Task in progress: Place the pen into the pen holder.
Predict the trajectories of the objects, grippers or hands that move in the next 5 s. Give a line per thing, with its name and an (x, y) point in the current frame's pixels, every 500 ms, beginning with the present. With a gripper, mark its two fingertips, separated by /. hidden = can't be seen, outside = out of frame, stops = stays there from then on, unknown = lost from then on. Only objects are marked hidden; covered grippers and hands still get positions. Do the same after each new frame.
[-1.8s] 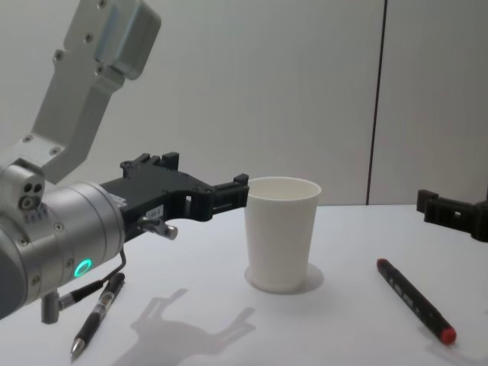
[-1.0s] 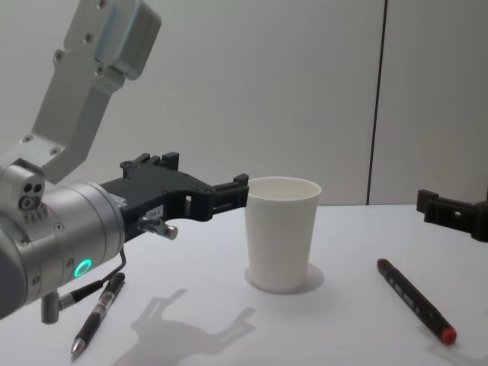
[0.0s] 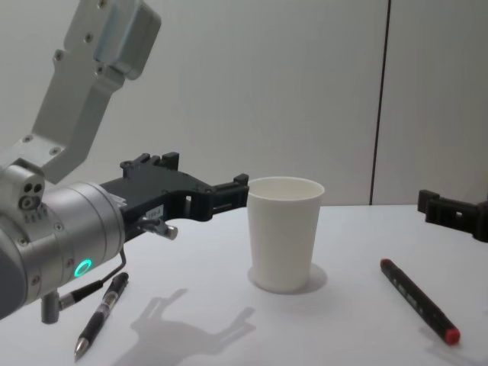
right gripper: (422, 201)/(486, 192) (424, 200)/(486, 193) (425, 198)/(486, 194) (420, 204)/(486, 200) (415, 209)/(486, 205) (412, 216)/(481, 213) (399, 226)/(462, 227) (385, 238)/(447, 238) (376, 245)/(438, 244) (369, 251)/(429, 249) (361, 257)/(421, 254)

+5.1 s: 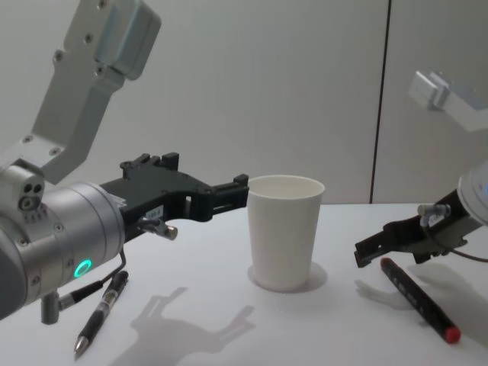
black marker with red ends: (417, 300) (417, 300) (417, 300) (417, 300) (424, 298) (422, 282) (414, 245) (407, 203) (396, 157) (376, 112) (345, 90)
right gripper: (359, 259)/(419, 255) (361, 263)/(420, 257) (364, 265)/(415, 259) (374, 270)/(401, 265) (381, 273)/(393, 268) (378, 255)/(388, 250) (372, 213)/(382, 209) (367, 166)/(378, 161) (360, 118)/(372, 113) (344, 74)/(358, 67) (317, 50)/(332, 43)

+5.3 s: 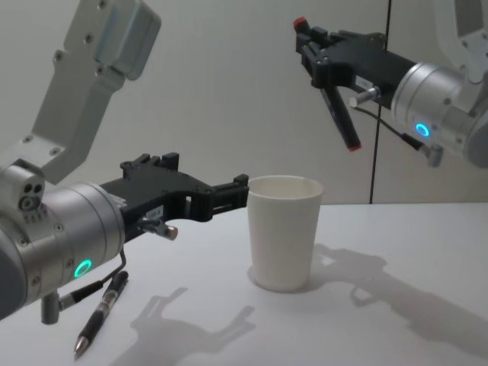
black marker with red ends: (327, 84) (303, 91) (287, 103) (283, 113) (285, 120) (283, 161) (281, 210) (279, 219) stops
right gripper: (300, 43)/(316, 37) (278, 50)/(293, 43) (262, 61)/(278, 55) (259, 71)/(275, 65) (261, 78)/(278, 72) (253, 80)/(287, 69) (243, 81)/(297, 64) (269, 89)/(328, 72) (305, 99)/(365, 82) (338, 115)/(399, 98) (367, 138)/(429, 122)

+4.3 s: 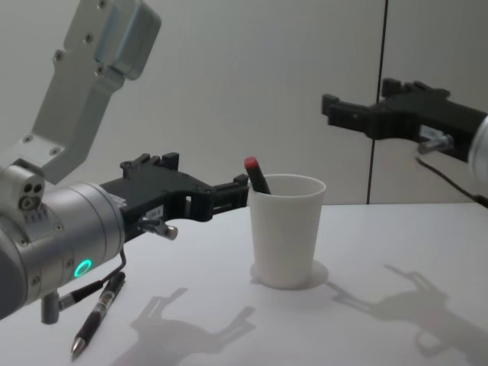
left gripper: (173, 162)/(243, 189) (173, 162)/(243, 189) (173, 162)/(243, 189) (167, 166)/(237, 192) (152, 176)/(222, 199) (138, 186)/(207, 206) (122, 208)/(191, 226) (106, 239)/(174, 253) (91, 266)/(159, 278) (81, 279)/(148, 289) (76, 290)/(142, 299)
right gripper: (326, 105)/(387, 88) (355, 129)/(417, 112) (384, 153)/(448, 136) (403, 168)/(467, 151) (406, 171)/(470, 154) (409, 174)/(473, 156) stops

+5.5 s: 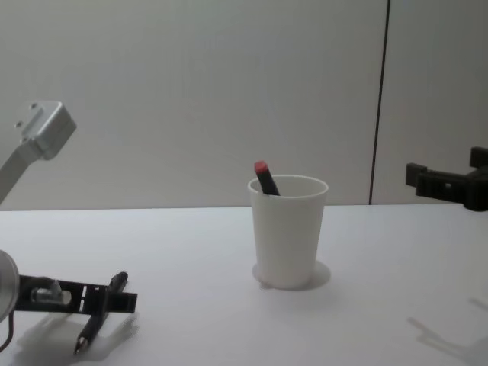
black ballpoint pen with silver tip: (99, 314) (101, 313) (100, 313) (96, 301) (92, 261) (90, 208) (122, 159) (170, 133) (221, 128) (266, 131) (302, 140)
left gripper: (81, 295)/(133, 303) (103, 300)/(117, 303) (102, 300)/(113, 304) (99, 289)/(108, 293) (95, 251)/(104, 254) (91, 199)/(100, 203) (117, 151)/(130, 155) (164, 126)/(177, 129) (214, 120)/(226, 124) (259, 123)/(271, 128) (294, 133)/(307, 138)

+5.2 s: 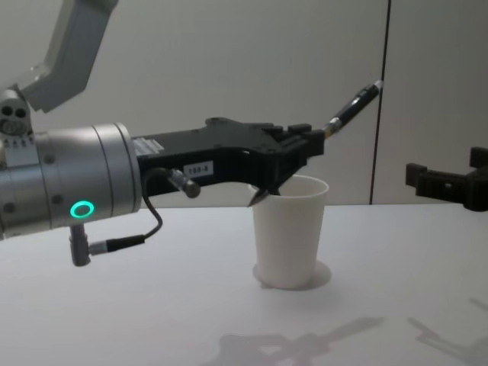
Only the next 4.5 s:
black ballpoint pen with silver tip: (316, 143) (335, 149) (342, 151) stops
left gripper: (307, 136)/(320, 142) (328, 142)/(340, 148) (335, 144)/(347, 150) stops
right gripper: (410, 175)/(474, 157) (410, 175)/(474, 157) (411, 174)/(475, 157) (415, 172)/(479, 155) (429, 163)/(486, 153) (445, 137)/(486, 144) (462, 112)/(486, 135) (456, 94)/(476, 131) (416, 90)/(446, 133) (392, 87)/(429, 135)

